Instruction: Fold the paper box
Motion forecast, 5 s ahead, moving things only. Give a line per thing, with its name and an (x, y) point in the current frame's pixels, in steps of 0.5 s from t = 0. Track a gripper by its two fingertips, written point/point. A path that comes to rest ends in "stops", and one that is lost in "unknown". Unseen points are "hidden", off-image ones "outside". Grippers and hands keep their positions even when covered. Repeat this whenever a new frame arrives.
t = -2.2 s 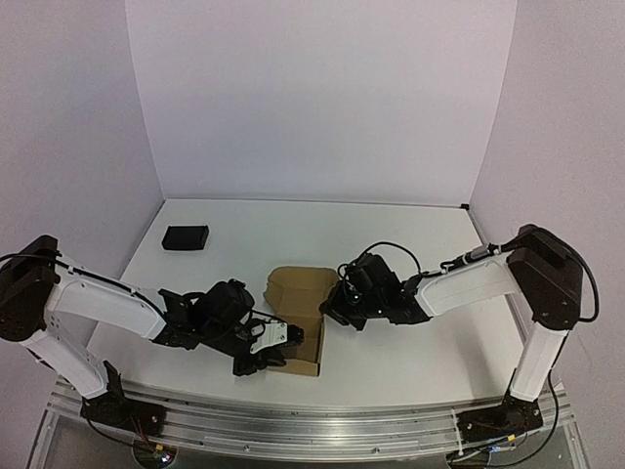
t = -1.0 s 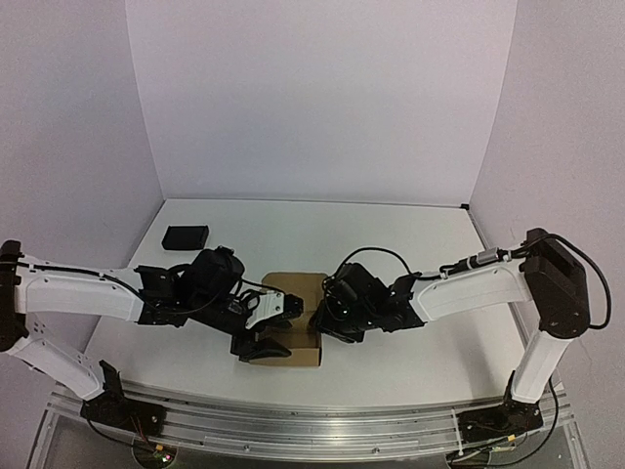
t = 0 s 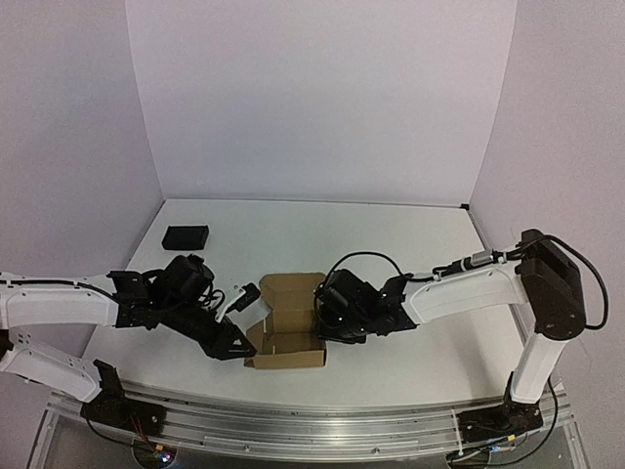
brown cardboard box: (289, 321) (291, 321) (301, 314) (311, 307) (304, 318) (300, 328) (313, 319) stops
robot's left gripper: (248, 347)/(254, 352) (251, 380)/(254, 384) (269, 352)/(273, 357) (271, 340)/(275, 344) (259, 333)/(268, 340) (248, 323)/(257, 328) (274, 343)/(278, 347) (275, 348)/(280, 352) (280, 349)/(286, 353) (250, 283)/(268, 289) (243, 308)/(271, 315)
robot's right gripper: (316, 329)/(330, 331) (323, 328)/(329, 329) (331, 332)/(335, 333) (334, 328)/(337, 328) (333, 332)/(336, 332) (330, 342)/(333, 342) (345, 336)/(348, 336) (342, 336)/(344, 337) (337, 340)/(339, 340) (343, 339)/(345, 339) (342, 339)/(345, 340)

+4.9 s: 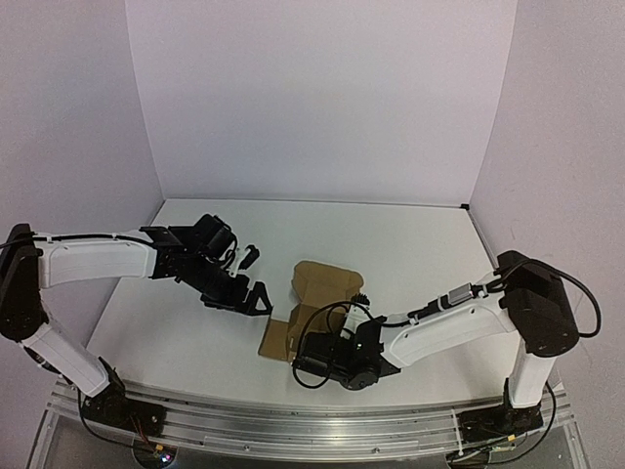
robot's left gripper: (237, 306)/(270, 311) (259, 319)/(275, 326) (262, 317)/(263, 317) (278, 305)/(278, 305) (291, 319)/(293, 320) (290, 329)/(302, 333) (287, 321)/(298, 324) (240, 279)/(259, 278) (264, 329)/(281, 331) (276, 332)/(291, 335) (282, 330)/(300, 335)
robot's right gripper: (342, 339)/(345, 340) (342, 339)/(344, 340) (341, 338)/(343, 339) (328, 334)/(334, 334) (326, 334)/(337, 337) (337, 341)/(348, 344) (339, 341)/(349, 345) (341, 342)/(351, 346) (341, 341)/(350, 345) (341, 341)/(351, 345) (335, 338)/(345, 342)

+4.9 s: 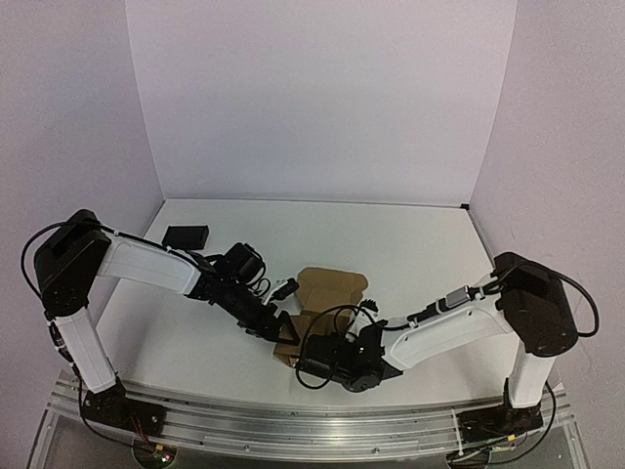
brown cardboard box: (322, 320) (323, 314) (321, 317) (322, 321) (322, 326) (324, 336) (321, 338) (308, 338) (294, 330) (284, 332) (282, 332)
robot's left gripper: (281, 337)/(298, 342) (286, 328)/(300, 335) (284, 330)/(285, 331) (282, 327)/(283, 328) (275, 325)/(275, 326) (279, 326)/(279, 327) (281, 326)/(281, 327) (276, 326)/(276, 327) (270, 327)/(270, 328) (267, 321)/(271, 337) (248, 279)/(248, 293)
robot's right gripper: (339, 340)/(348, 344) (327, 335)/(337, 340) (322, 336)/(336, 342) (327, 327)/(352, 336) (403, 330)/(427, 350) (375, 308)/(399, 326) (362, 332)/(377, 340) (349, 335)/(351, 336) (325, 312)/(327, 313) stops

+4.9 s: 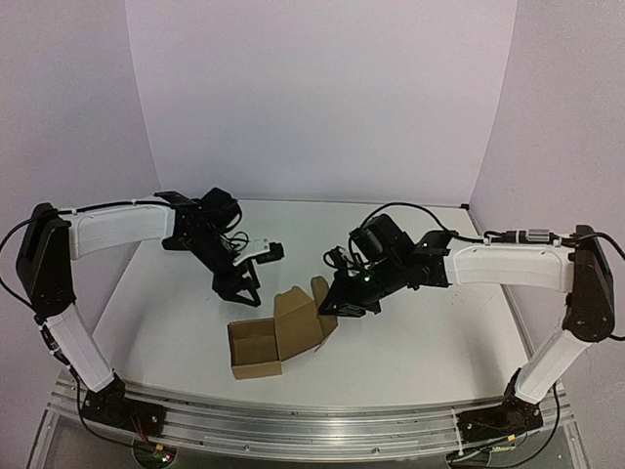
brown cardboard box: (282, 332) (281, 332) (285, 326) (285, 321) (281, 324) (281, 323) (279, 318) (279, 314) (280, 309) (288, 296) (279, 303)
robot's left gripper: (257, 288)/(258, 304) (215, 347)/(211, 356) (237, 352)/(234, 362) (249, 339)/(242, 356) (267, 280)/(264, 300) (277, 283)/(280, 298) (274, 294)/(274, 294) (253, 299)/(254, 299) (256, 290)/(256, 290) (262, 280)/(262, 281) (259, 280)/(259, 280)
robot's right gripper: (320, 312)/(323, 313) (317, 311)/(320, 312) (310, 303)/(314, 304) (315, 296)/(319, 296) (317, 297)/(321, 296) (309, 288)/(312, 287) (310, 282)/(327, 276) (369, 273)/(388, 279) (321, 312)/(330, 315) (309, 299)/(316, 302) (324, 282)/(345, 286)

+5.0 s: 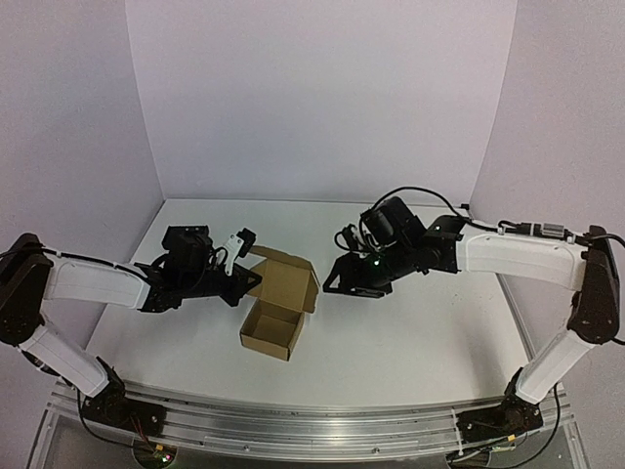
brown cardboard box: (279, 303) (278, 304) (277, 305) (280, 309) (286, 311) (291, 312) (291, 314) (289, 310) (287, 307) stops
robot's left gripper: (259, 279)/(259, 279) (259, 279)/(259, 279) (259, 279)/(259, 279) (260, 279)/(267, 285) (241, 249)/(249, 260) (239, 239)/(240, 282) (271, 255)/(269, 284) (277, 253)/(276, 274) (274, 246)/(273, 267) (281, 262)/(281, 262) (275, 273)/(275, 273)
robot's right gripper: (325, 289)/(345, 292) (289, 258)/(313, 255) (290, 273)/(305, 255) (293, 270)/(295, 267) (299, 273)/(299, 271) (297, 270)/(298, 269) (295, 273)/(296, 272) (306, 271)/(306, 270) (300, 268)/(300, 267) (299, 277)/(304, 261) (317, 257)/(334, 247)

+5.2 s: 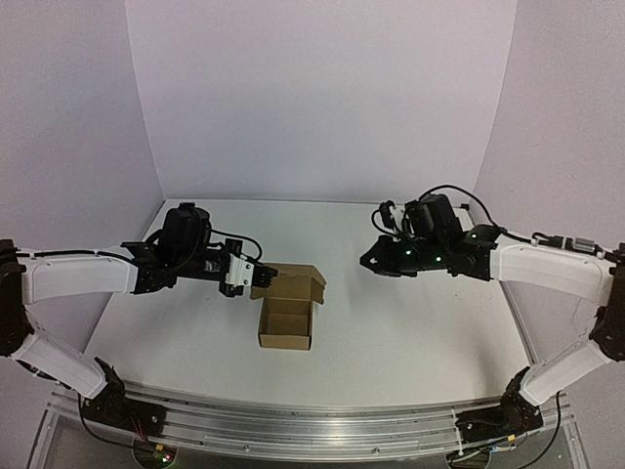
brown cardboard box: (287, 306) (287, 306) (283, 309) (281, 312) (279, 315) stops
robot's left gripper: (275, 272)/(275, 272) (275, 273)/(275, 274) (275, 272)/(275, 272) (266, 285)/(266, 285) (259, 301)/(259, 301) (260, 301)/(260, 301) (265, 284)/(258, 313) (246, 224)/(256, 246) (238, 279)/(261, 268) (245, 298)/(264, 284) (237, 273)/(256, 271)
robot's right gripper: (360, 261)/(362, 262) (326, 293)/(326, 293) (312, 301)/(312, 302) (311, 308)/(311, 308) (318, 295)/(333, 300) (292, 282)/(318, 298) (290, 286)/(314, 302) (292, 285)/(315, 301) (292, 286)/(315, 302) (287, 290)/(311, 308) (302, 296)/(326, 316)

